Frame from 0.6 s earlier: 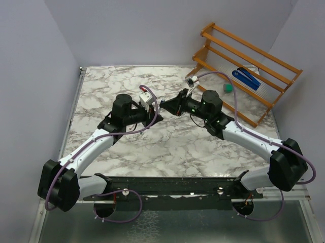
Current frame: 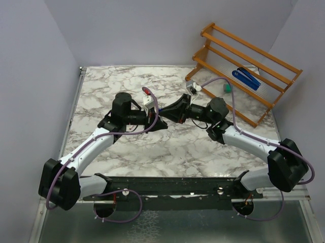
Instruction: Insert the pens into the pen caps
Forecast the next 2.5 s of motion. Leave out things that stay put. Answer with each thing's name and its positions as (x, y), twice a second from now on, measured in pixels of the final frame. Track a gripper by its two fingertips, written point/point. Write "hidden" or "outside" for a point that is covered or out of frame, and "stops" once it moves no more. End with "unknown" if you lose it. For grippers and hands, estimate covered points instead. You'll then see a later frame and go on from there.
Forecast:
white pen with blue tip: (161, 118) (161, 113) (161, 105) (161, 109) hidden (158, 125)
blue pen cap: (160, 109) (160, 105) (160, 98) (162, 103) hidden (163, 119)
robot's left gripper: (168, 125)/(168, 125) (165, 117)/(165, 117) (162, 98)/(162, 98) (161, 121)/(161, 122) (159, 127)/(159, 127) (154, 128)/(156, 129)
robot's right gripper: (159, 114)/(159, 112) (159, 108)/(160, 107) (166, 124)/(169, 123) (176, 120)/(185, 116) (183, 125)/(193, 120) (183, 125)/(193, 121)

